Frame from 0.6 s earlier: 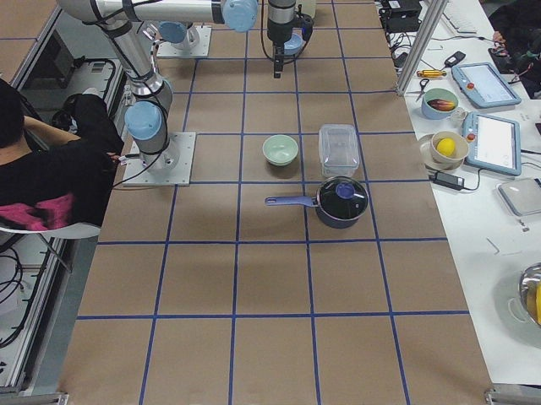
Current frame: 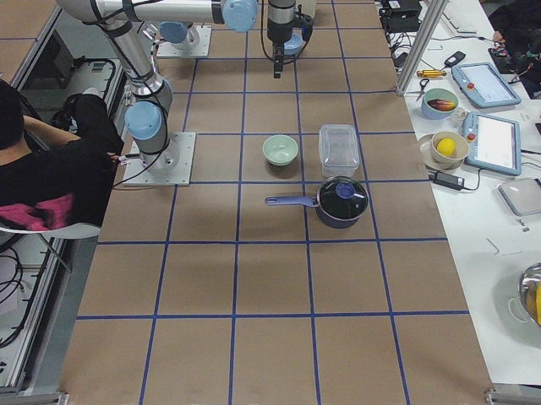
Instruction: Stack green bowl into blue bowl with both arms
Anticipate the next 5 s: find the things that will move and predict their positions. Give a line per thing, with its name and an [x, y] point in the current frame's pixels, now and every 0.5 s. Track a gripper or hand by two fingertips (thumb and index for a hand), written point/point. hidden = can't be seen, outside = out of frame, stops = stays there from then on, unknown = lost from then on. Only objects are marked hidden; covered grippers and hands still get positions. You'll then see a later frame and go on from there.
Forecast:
green bowl: [280, 149] [280, 149] [280, 149] [280, 149] [280, 149] [280, 149] [282, 148] [285, 146] [289, 140] [295, 127] [297, 106]
blue bowl: [289, 44] [289, 44] [289, 44] [289, 44] [289, 44] [289, 44] [288, 54] [288, 65] [287, 72] hidden hidden
right gripper: [277, 78]/[277, 73] [278, 79]/[278, 74] [278, 79]/[278, 74] [283, 103]/[282, 98] [289, 134]/[287, 129] [295, 165]/[292, 159] [294, 165]/[292, 160] [293, 163]/[291, 159] [295, 157]/[293, 154] [302, 146]/[300, 142] [303, 124]/[301, 121]
left gripper: outside outside outside outside outside [286, 53]/[287, 48] [287, 63]/[288, 59] [289, 74]/[289, 70] [291, 81]/[291, 78] [293, 84]/[293, 81] [294, 86]/[294, 83]

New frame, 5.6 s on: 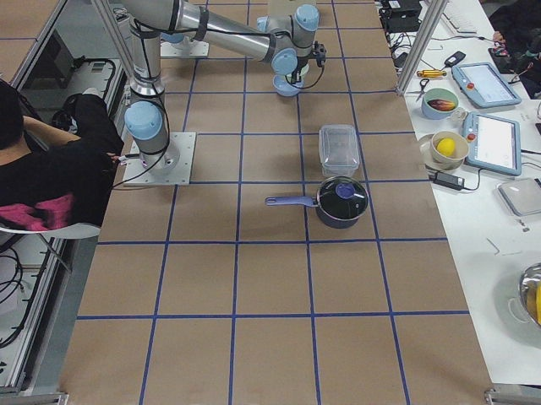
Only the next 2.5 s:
green bowl: [292, 68] [291, 74] [289, 80] stops
right gripper: [298, 83]/[296, 80] [297, 86]/[295, 83] [296, 89]/[294, 85] [296, 87]/[295, 83] [296, 84]/[295, 79] [286, 74]/[287, 69]
hand on the left: outside outside outside outside [69, 144]/[79, 142] [86, 143]/[95, 140]
hand on the right: outside outside outside outside [101, 132]/[111, 138] [97, 145]/[108, 152]

